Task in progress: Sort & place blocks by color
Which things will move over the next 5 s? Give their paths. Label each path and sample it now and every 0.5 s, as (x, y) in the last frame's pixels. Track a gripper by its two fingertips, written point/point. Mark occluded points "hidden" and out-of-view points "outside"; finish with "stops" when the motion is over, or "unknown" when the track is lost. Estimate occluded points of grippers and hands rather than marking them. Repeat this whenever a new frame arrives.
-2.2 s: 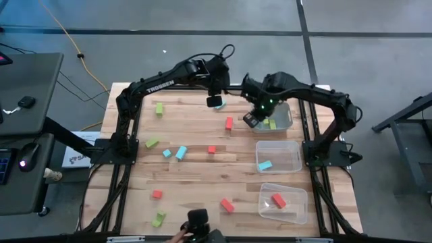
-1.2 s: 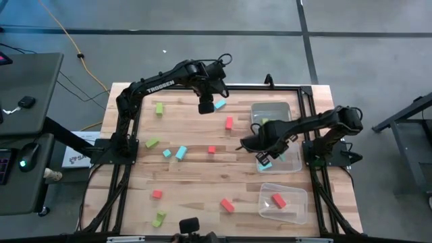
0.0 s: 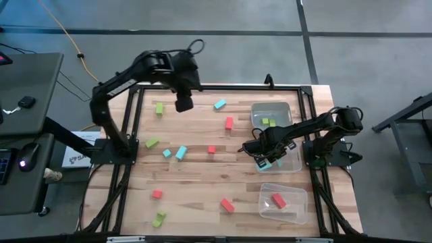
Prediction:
robot's left gripper: (190, 92)/(191, 95) (182, 89)/(183, 93) (179, 93)/(180, 97) (177, 92)/(178, 96) (174, 90)/(175, 94) stops
robot's right gripper: (276, 158)/(278, 157) (274, 159)/(279, 156) (267, 151)/(272, 148) (251, 128)/(257, 125) (235, 105)/(241, 102) (223, 86)/(230, 84) (217, 98)/(224, 97) (223, 112)/(231, 111) (223, 118)/(231, 117) (226, 121)/(234, 121) (222, 125)/(230, 126)

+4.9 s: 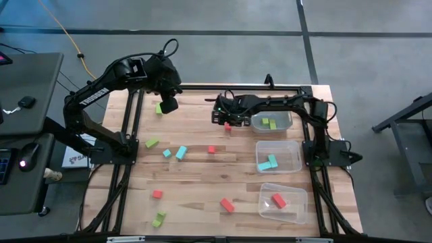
red block: (228, 124) (228, 124) (228, 124) (228, 124) (229, 124) (229, 126) hidden hidden hidden hidden (273, 198)
robot's left gripper: (176, 88)/(177, 92) (176, 88)/(177, 92) (176, 88)/(177, 92) (176, 88)/(177, 92) (176, 88)/(177, 92) (176, 88)/(177, 92) (176, 88)/(177, 92) (175, 89)/(177, 93) (175, 92)/(178, 95) (176, 94)/(178, 97) (179, 102)/(182, 105)
robot's right gripper: (221, 124)/(229, 125) (222, 125)/(230, 125) (224, 126)/(233, 126) (225, 125)/(233, 125) (226, 126)/(230, 126) (223, 131)/(227, 130) (225, 134)/(229, 132) (245, 133)/(249, 130) (268, 154)/(271, 150) (281, 186)/(284, 181) (278, 205)/(280, 200)

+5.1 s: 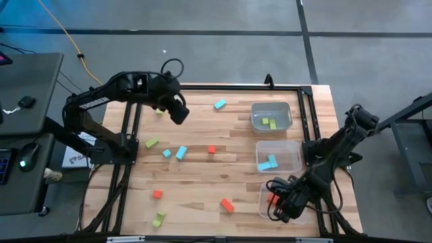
red block: (273, 198) (270, 199) (272, 202) (272, 205) (272, 205) (270, 208) stops
robot's left gripper: (180, 104)/(183, 107) (183, 119)/(186, 122) (188, 128)/(190, 132) (188, 131)/(191, 135) (186, 131)/(190, 136) (182, 121)/(187, 127) (175, 103)/(181, 110) (168, 90)/(176, 95) (163, 98)/(170, 102) (157, 104)/(164, 107) (157, 107)/(164, 109)
robot's right gripper: (277, 206)/(279, 202) (272, 206)/(274, 202) (275, 210)/(277, 206) (275, 210)/(278, 206) (274, 210)/(278, 206) (272, 210)/(276, 203) (269, 206)/(274, 201) (269, 202)/(275, 198) (265, 184)/(271, 181) (260, 174)/(266, 171) (258, 169)/(264, 167)

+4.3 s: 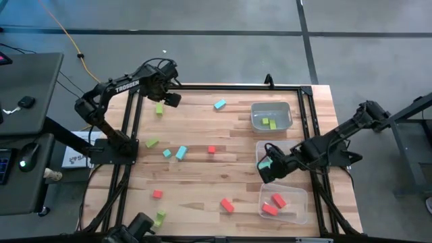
robot's left gripper: (159, 102)/(167, 104) (157, 106)/(165, 107) (157, 107)/(165, 108) (157, 108)/(165, 109) (156, 109)/(164, 111) (158, 110)/(162, 111) (161, 112)/(161, 112) (163, 113)/(163, 113) (166, 111)/(166, 111) (174, 110)/(174, 110) (187, 113)/(187, 113)
robot's right gripper: (262, 177)/(268, 175) (259, 171)/(265, 168) (258, 170)/(264, 167) (259, 170)/(264, 167) (259, 170)/(264, 166) (259, 170)/(264, 166) (259, 170)/(264, 166) (258, 168)/(264, 165) (257, 168)/(264, 165) (249, 161)/(255, 159) (237, 140)/(243, 140)

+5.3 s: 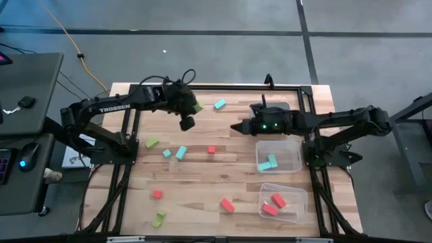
green block: (197, 107) (205, 99) (205, 99) (209, 111) (210, 113) (211, 115) (211, 116) (212, 115) hidden hidden hidden
robot's left gripper: (195, 111)/(195, 111) (203, 102)/(203, 102) (203, 103)/(203, 103) (205, 115)/(205, 115) (208, 120)/(208, 120) (211, 121)/(211, 121) (209, 120)/(209, 120) (209, 119)/(209, 119) (211, 123)/(211, 123) stops
robot's right gripper: (231, 127)/(235, 127) (228, 104)/(229, 103) (223, 103)/(226, 103) (218, 110)/(222, 111) (218, 117)/(223, 118) stops

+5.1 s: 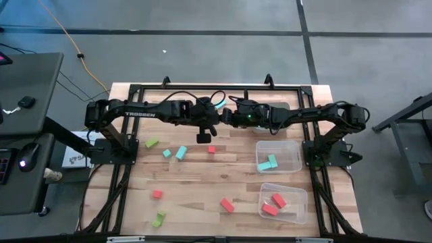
robot's left gripper: (214, 122)/(214, 122) (215, 123)/(215, 123) (213, 124)/(213, 124) (211, 124)/(211, 124) (206, 118)/(206, 118) (204, 116)/(204, 116) (204, 121)/(204, 121) (206, 125)/(206, 125) (209, 124)/(209, 124) stops

